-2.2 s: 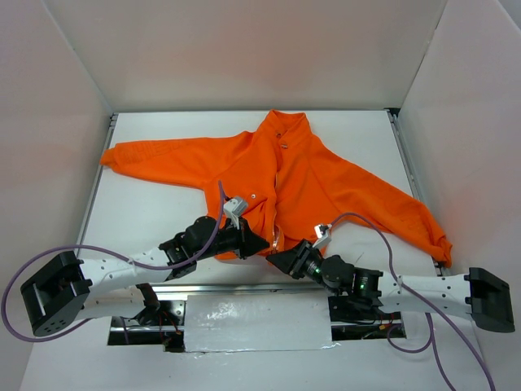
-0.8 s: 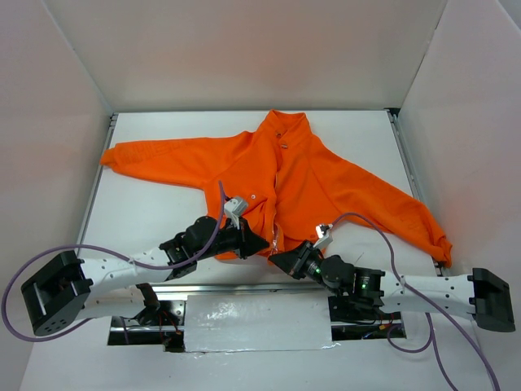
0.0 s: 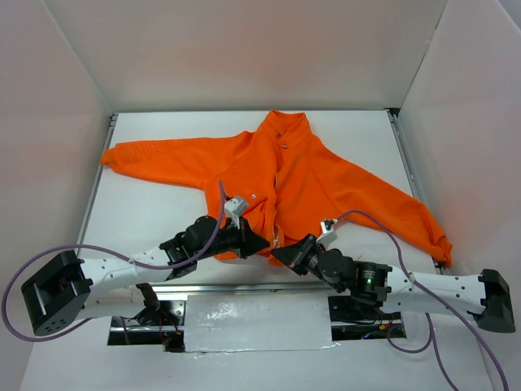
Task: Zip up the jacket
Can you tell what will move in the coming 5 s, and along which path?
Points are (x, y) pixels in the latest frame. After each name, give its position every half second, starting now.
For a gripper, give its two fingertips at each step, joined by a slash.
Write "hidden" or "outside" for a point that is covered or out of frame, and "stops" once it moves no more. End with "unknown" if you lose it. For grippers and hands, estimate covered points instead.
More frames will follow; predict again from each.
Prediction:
robot's left gripper: (269, 242)/(269, 242) (271, 242)/(271, 242) (272, 244)/(272, 244) (272, 244)/(272, 244) (271, 245)/(271, 245) (265, 249)/(265, 249) (262, 254)/(262, 254) (260, 262)/(260, 262) (261, 262)/(261, 262) (231, 248)/(231, 248) (223, 218)/(249, 217)
robot's right gripper: (272, 251)/(272, 251) (272, 251)/(272, 251) (275, 250)/(275, 250) (276, 239)/(276, 239) (275, 224)/(275, 224) (277, 189)/(277, 189) (274, 133)/(274, 133) (284, 87)/(284, 87) (289, 101)/(289, 101) (258, 168)/(260, 170) (249, 149)/(265, 164)

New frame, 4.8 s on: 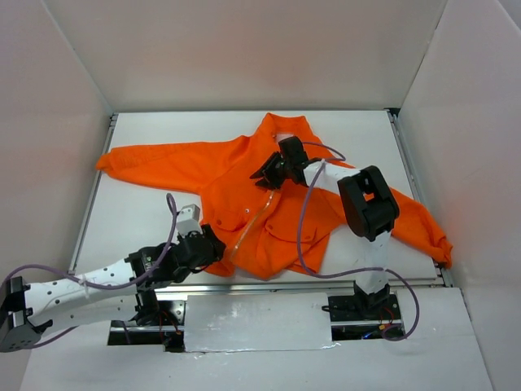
orange jacket: (274, 195) (274, 196) (274, 196) (272, 199) (262, 215) stops
robot's left gripper: (213, 245)/(225, 243) (245, 180)/(273, 184) (277, 159)/(300, 167) (272, 170)/(272, 170) (249, 200)/(249, 200) (251, 206)/(251, 206) stops
robot's right gripper: (251, 178)/(257, 184) (316, 104)/(332, 122) (333, 141)/(351, 158) (329, 152)/(347, 165) (297, 164)/(312, 175) (258, 155)/(271, 162) (252, 181)/(264, 189) (253, 180)/(261, 190) (254, 170)/(260, 181) (253, 173)/(259, 184) (253, 177)/(257, 188)

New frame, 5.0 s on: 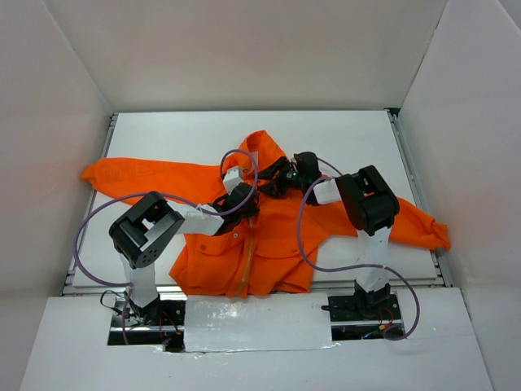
orange jacket: (262, 215) (262, 215) (262, 215) (262, 215) (262, 215) (264, 217) (264, 207) (269, 166) (270, 176) stops
robot's left gripper: (254, 205)/(254, 205) (254, 205)/(254, 205) (254, 205)/(254, 205) (254, 205)/(254, 205) (254, 211)/(254, 211) (257, 197)/(257, 197) (256, 160)/(256, 160) (227, 179)/(252, 175) (192, 192)/(219, 184) (128, 183)/(158, 167) (85, 202)/(116, 182)
robot's right gripper: (253, 177)/(257, 188) (252, 177)/(254, 184) (253, 177)/(253, 177) (251, 173)/(251, 173) (255, 167)/(255, 167) (265, 135)/(265, 135) (270, 97)/(270, 97) (281, 64)/(281, 64) (293, 61)/(306, 70) (342, 113)/(368, 118) (370, 194)/(399, 196)

